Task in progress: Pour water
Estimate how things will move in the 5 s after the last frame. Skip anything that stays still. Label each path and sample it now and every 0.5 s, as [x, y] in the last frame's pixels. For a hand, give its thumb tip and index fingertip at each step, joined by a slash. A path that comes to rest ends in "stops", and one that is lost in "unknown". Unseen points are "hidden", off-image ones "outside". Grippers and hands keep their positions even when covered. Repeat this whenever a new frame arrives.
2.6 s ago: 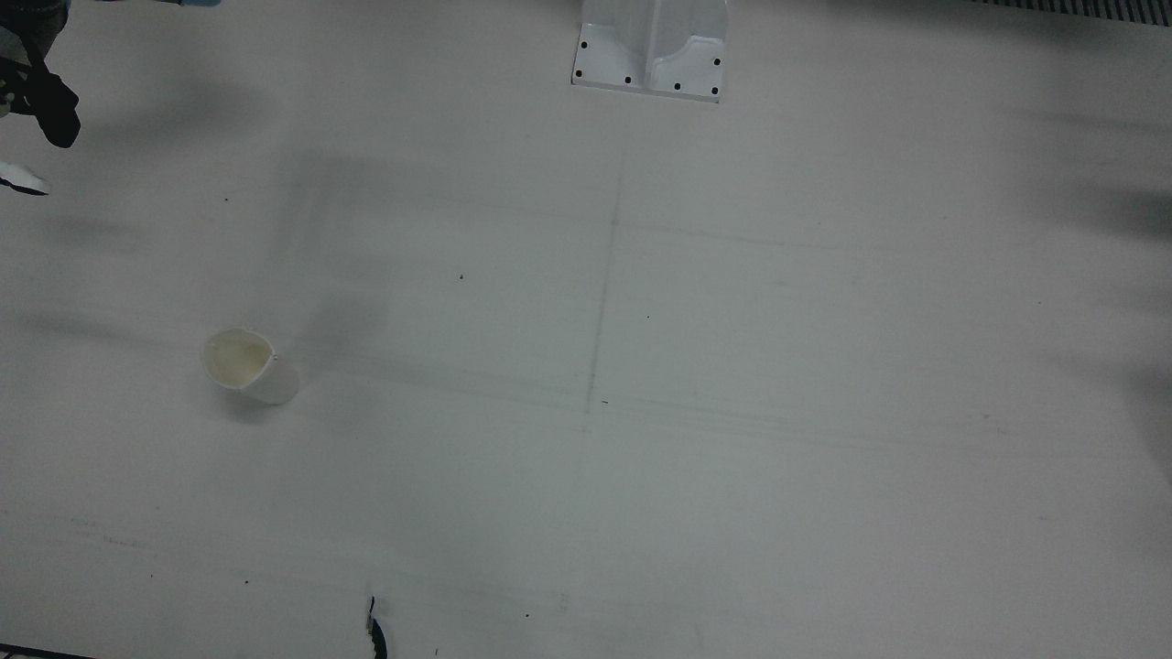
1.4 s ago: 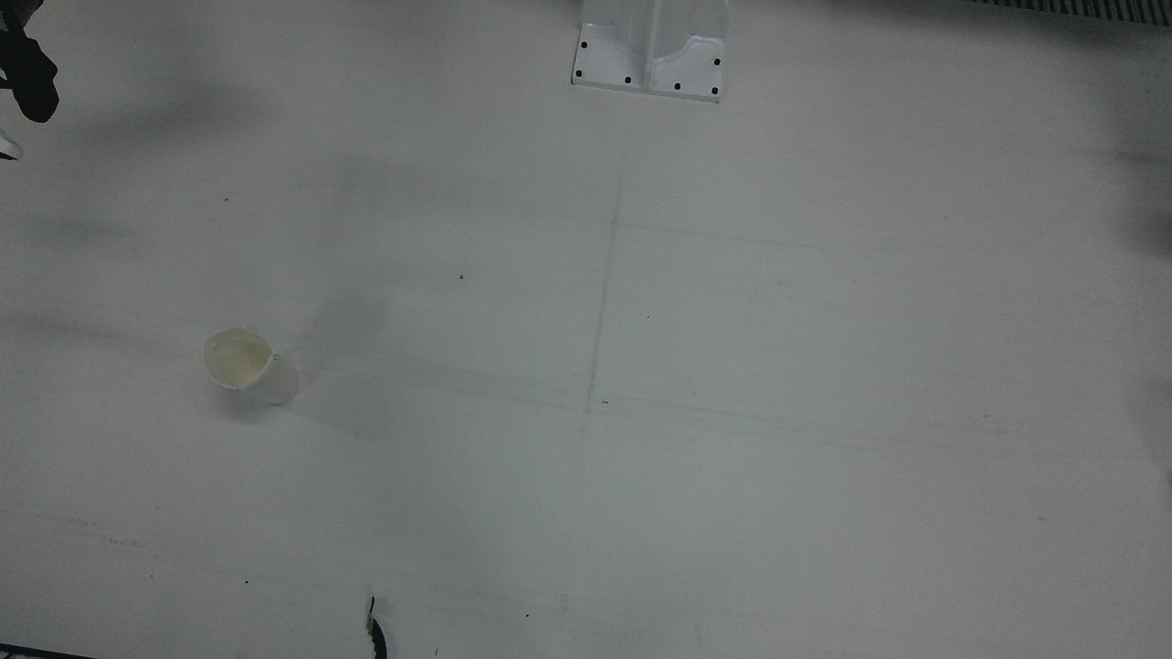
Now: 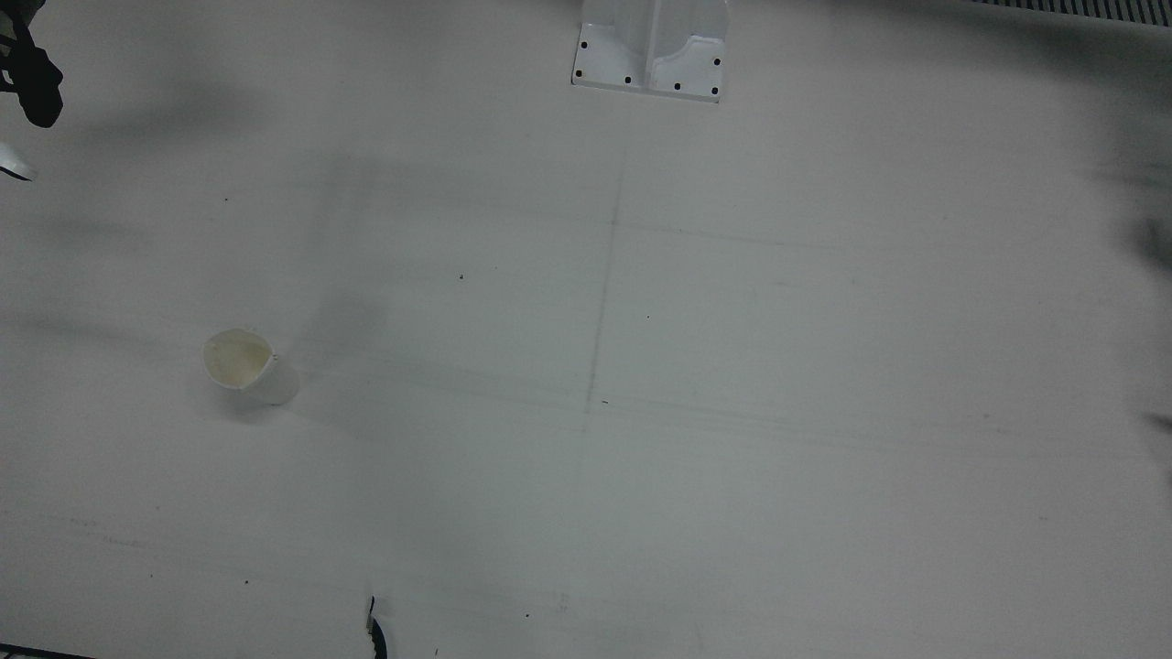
left robot hand: [31, 178]/[0, 302] [34, 173]/[0, 298] [38, 171]/[0, 296] [42, 174]/[0, 299] [43, 175]/[0, 299] [44, 176]/[0, 300] [45, 175]/[0, 299] [46, 174]/[0, 298] [44, 176]/[0, 300] [51, 180]/[0, 306] [57, 185]/[0, 312]

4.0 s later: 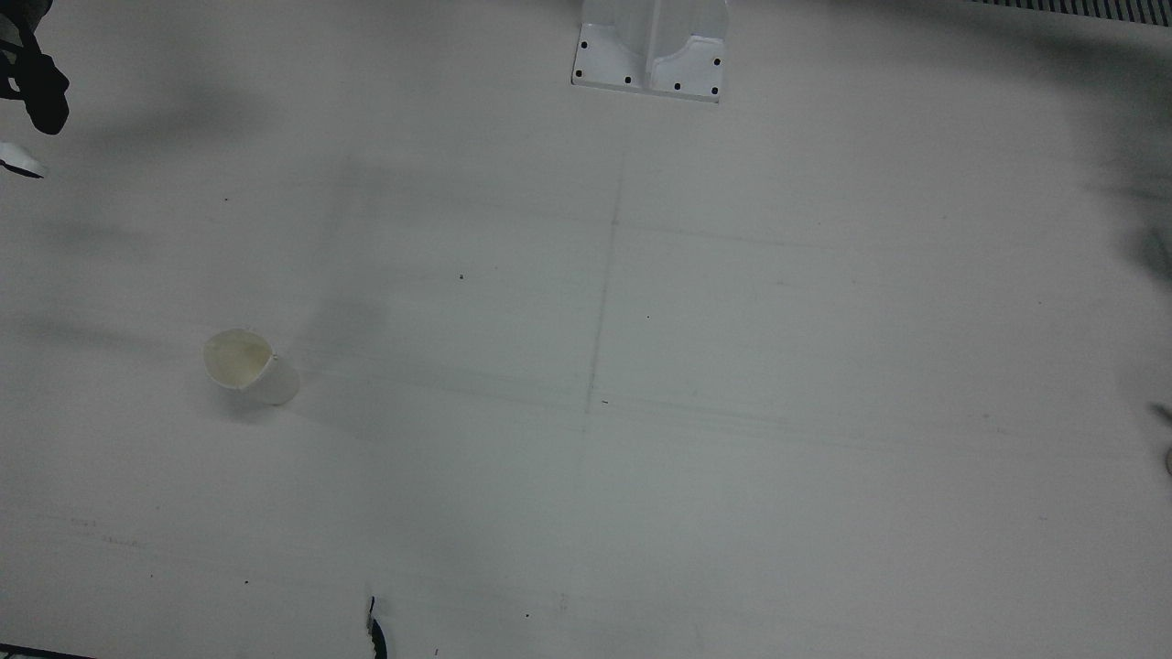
left robot hand: [44, 176]/[0, 300] [50, 180]/[0, 306] [57, 185]/[0, 312] [79, 199]/[12, 327] [169, 253]/[76, 381] [254, 304]/[137, 432] [269, 305]/[163, 428] [270, 310]/[160, 427] [263, 318]/[143, 428] [258, 324]/[129, 429] [272, 330]/[156, 431]

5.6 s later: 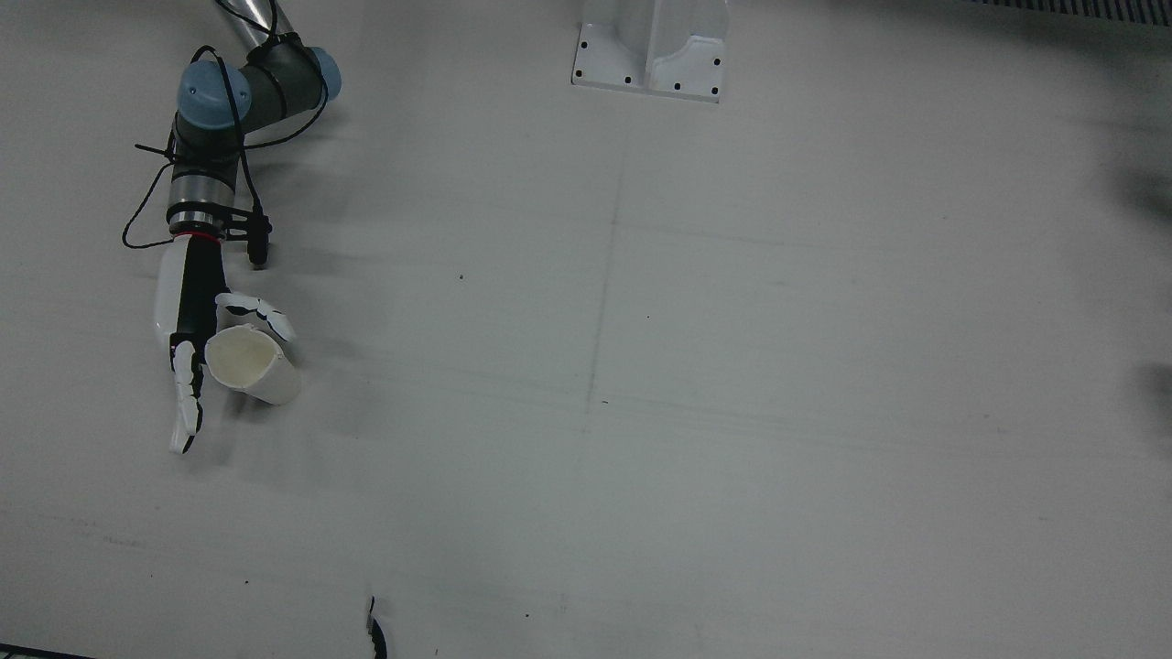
white paper cup: [251, 368] [251, 368] [254, 365] [258, 361] [235, 337] [217, 303] [206, 262] [201, 237] [206, 234] [240, 227] [337, 210]
beige cup: hidden hidden hidden hidden hidden hidden hidden [964, 310] [787, 274] [661, 247] [644, 242]
left robot hand: [291, 337]/[190, 434] [291, 334]/[195, 434] [292, 338]/[224, 423] [293, 344]/[258, 409] [271, 336]/[246, 384] [258, 312]/[229, 357] [253, 277]/[209, 330] [254, 256]/[200, 314] [260, 255]/[204, 312] [289, 249]/[246, 306] [371, 232]/[368, 288]
right robot hand: outside outside outside outside outside outside outside [922, 292]/[914, 323] [780, 251]/[743, 283] [678, 222]/[621, 255] [660, 216]/[603, 252]

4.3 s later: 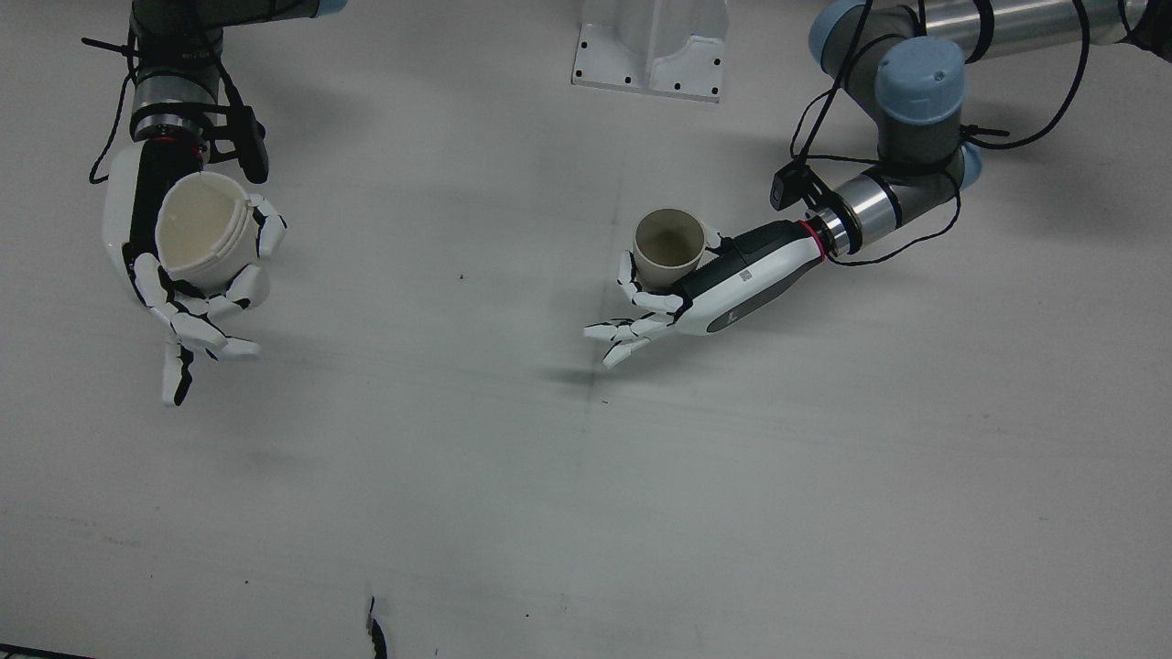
white paper cup: [209, 232] [306, 216] [403, 199] [501, 182] [441, 193] [374, 205] [295, 255] [214, 312] [187, 324] [180, 318] [173, 313]
beige cup: [667, 249] [649, 244] [632, 238] [614, 233] [665, 275] [720, 320] [886, 355] [1073, 388] [1135, 399] [1150, 401] [1150, 405]
left robot hand: [264, 254]/[207, 311] [345, 238]/[329, 294] [426, 221]/[452, 276] [507, 204]/[574, 259] [434, 206]/[466, 274] [354, 210]/[345, 290] [296, 261]/[276, 332] [243, 320]/[216, 379] [225, 334]/[198, 389] [220, 329]/[196, 384] [215, 326]/[193, 381]
right robot hand: [683, 223]/[626, 256] [666, 218]/[609, 253] [648, 213]/[592, 249] [631, 207]/[574, 245] [679, 248]/[624, 286] [730, 291]/[678, 330] [868, 331]/[844, 370] [1023, 370]/[1031, 409] [1087, 379]/[1105, 426] [1117, 376]/[1137, 436] [1143, 373]/[1165, 445]

